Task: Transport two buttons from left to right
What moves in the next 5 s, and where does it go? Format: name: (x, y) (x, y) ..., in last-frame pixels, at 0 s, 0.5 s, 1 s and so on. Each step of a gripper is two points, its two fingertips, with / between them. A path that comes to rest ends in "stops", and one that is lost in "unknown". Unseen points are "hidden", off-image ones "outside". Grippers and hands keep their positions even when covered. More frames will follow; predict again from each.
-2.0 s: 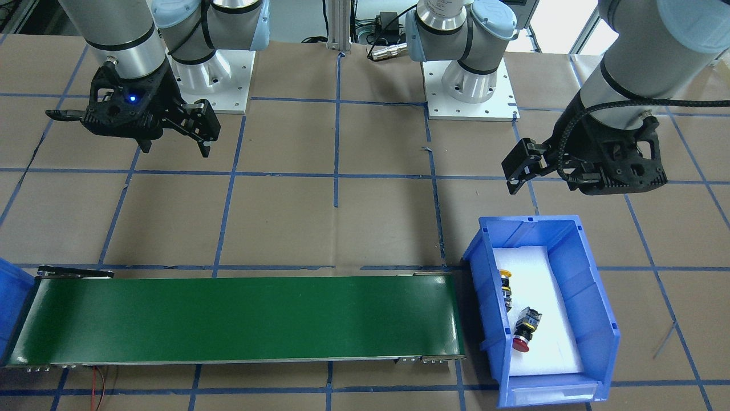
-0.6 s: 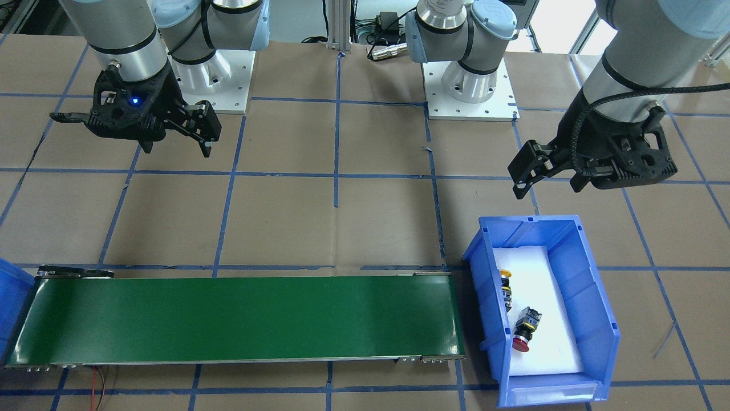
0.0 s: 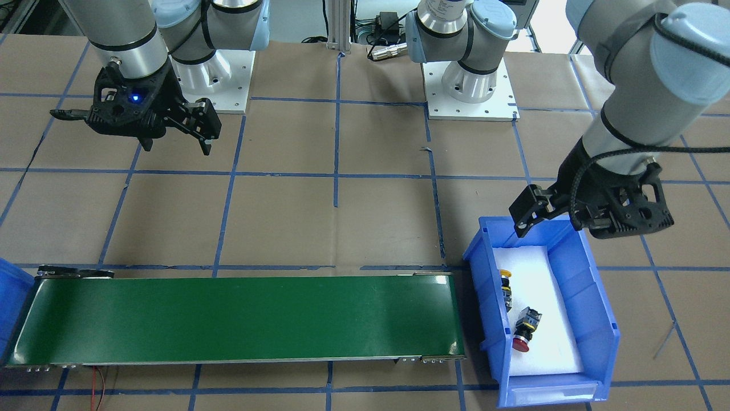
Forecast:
red-capped push button: (526, 329) (526, 329) (526, 329) (526, 329) (526, 329) (526, 329) (526, 329) (525, 330) (527, 331) (533, 328) (537, 308)
robot's left gripper: (564, 249)/(514, 255) (584, 273)/(536, 277) (584, 297)/(537, 294) (578, 307)/(533, 303) (576, 315)/(531, 311) (571, 321)/(526, 316) (559, 323)/(515, 318) (552, 323)/(510, 318) (545, 325)/(511, 320) (541, 329)/(525, 327) (564, 293)/(547, 292)

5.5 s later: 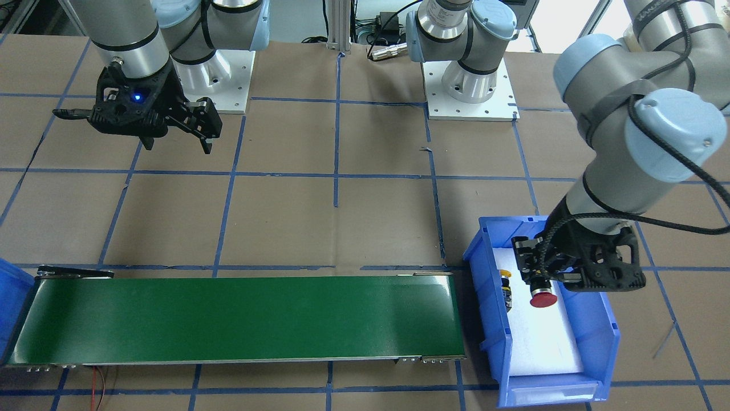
red-capped push button: (541, 285) (492, 306) (444, 328) (428, 336) (424, 337) (419, 335) (413, 335) (407, 336) (400, 336) (393, 336) (386, 336)
robot's left gripper: (523, 279)/(505, 279) (465, 307)/(447, 309) (442, 321)/(425, 323) (444, 322)/(416, 325) (484, 328)/(433, 331) (569, 332)/(514, 326) (587, 324)/(532, 312) (577, 312)/(536, 304) (557, 305)/(533, 300) (542, 300)/(519, 295) (529, 297)/(508, 291)
robot's right gripper: (208, 152)/(155, 148) (207, 152)/(154, 148) (208, 152)/(155, 148) (208, 152)/(155, 148) (208, 153)/(155, 149) (209, 152)/(156, 149) (208, 156)/(156, 152) (210, 156)/(159, 152) (210, 156)/(159, 152) (209, 155)/(156, 152) (197, 157)/(139, 155)

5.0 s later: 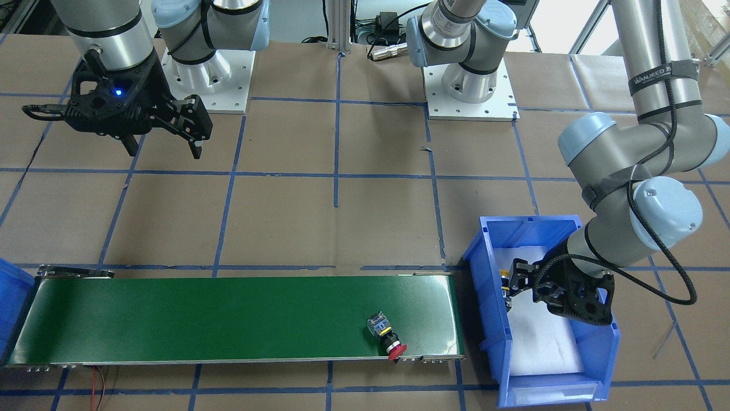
red-capped push button: (387, 336) (380, 336) (373, 336) (365, 336) (358, 336) (351, 336) (343, 336) (336, 336) (328, 337) (320, 337) (312, 337)
robot's right gripper: (197, 157)/(139, 155) (195, 163)/(135, 161) (218, 176)/(158, 177) (247, 220)/(190, 225) (272, 264)/(217, 271) (302, 291)/(250, 295) (316, 300)/(265, 301) (331, 308)/(281, 310) (333, 309)/(284, 312) (330, 316)/(283, 321) (327, 318)/(287, 323)

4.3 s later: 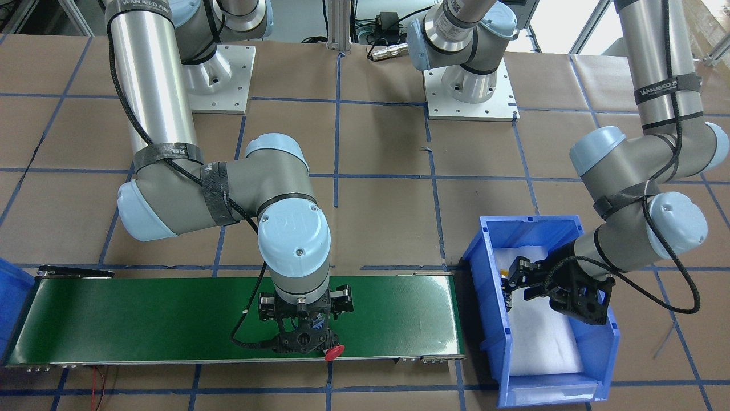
red-capped push button: (324, 337) (316, 337) (308, 339) (240, 331) (149, 319) (99, 313) hidden hidden hidden hidden hidden
robot's right gripper: (332, 313)/(284, 318) (328, 317)/(283, 323) (319, 319)/(294, 323) (286, 321)/(268, 325) (178, 301)/(158, 306) (49, 276)/(26, 283) outside outside outside outside outside

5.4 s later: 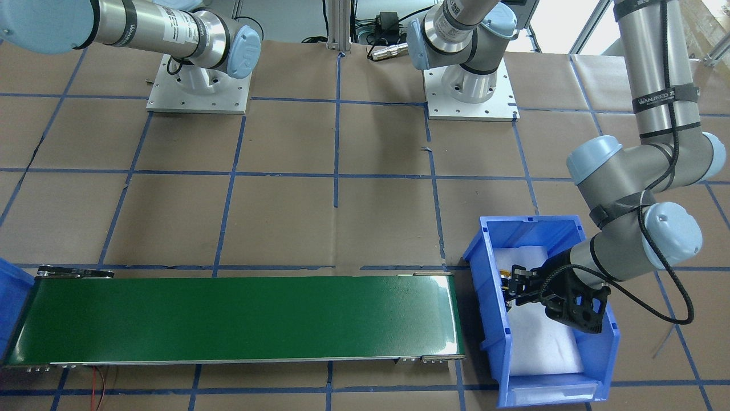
yellow-capped push button: (505, 290) (505, 290) (505, 290) (508, 290) (513, 291) (518, 293) (528, 299) (539, 304) stops
blue bin with white liner: (543, 308) (543, 308) (543, 308) (543, 308) (544, 309) (547, 310) (554, 311) (562, 312) stops
robot's left gripper: (512, 300)/(502, 296) (523, 304)/(513, 300) (518, 306)/(508, 302) (512, 305)/(502, 301) (515, 310)/(505, 306) (542, 311)/(532, 307) (560, 306)/(549, 302) (553, 303)/(541, 299) (556, 307)/(529, 299) (569, 310)/(539, 305) (562, 313)/(531, 308)
robot's right gripper: outside outside outside outside outside (31, 319)/outside (162, 296)/(86, 319) (209, 248)/(144, 254) (202, 235)/(139, 237) stops

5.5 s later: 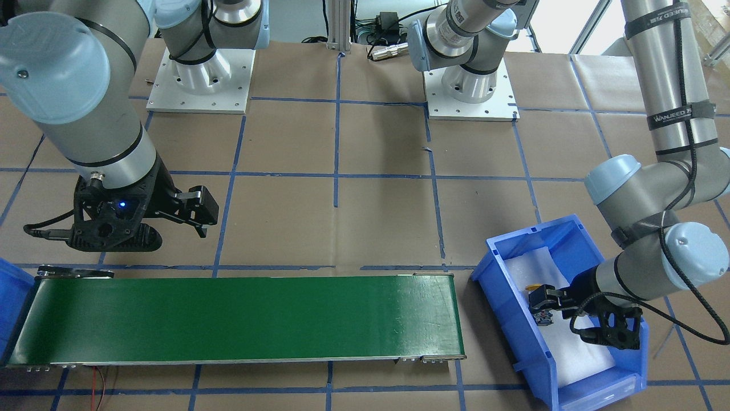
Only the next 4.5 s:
yellow-capped push button: (540, 305) (542, 307) (549, 311) (564, 319) (575, 326) (574, 326) (574, 326) (574, 325) (508, 319) (435, 311)
robot's left gripper: (557, 313)/(528, 309) (546, 313)/(529, 310) (560, 320)/(542, 317) (580, 331)/(561, 328) (584, 340)/(565, 337) (573, 344)/(554, 341) (572, 343)/(553, 340) (588, 326)/(567, 322) (555, 301)/(532, 299) (454, 311)/(432, 311)

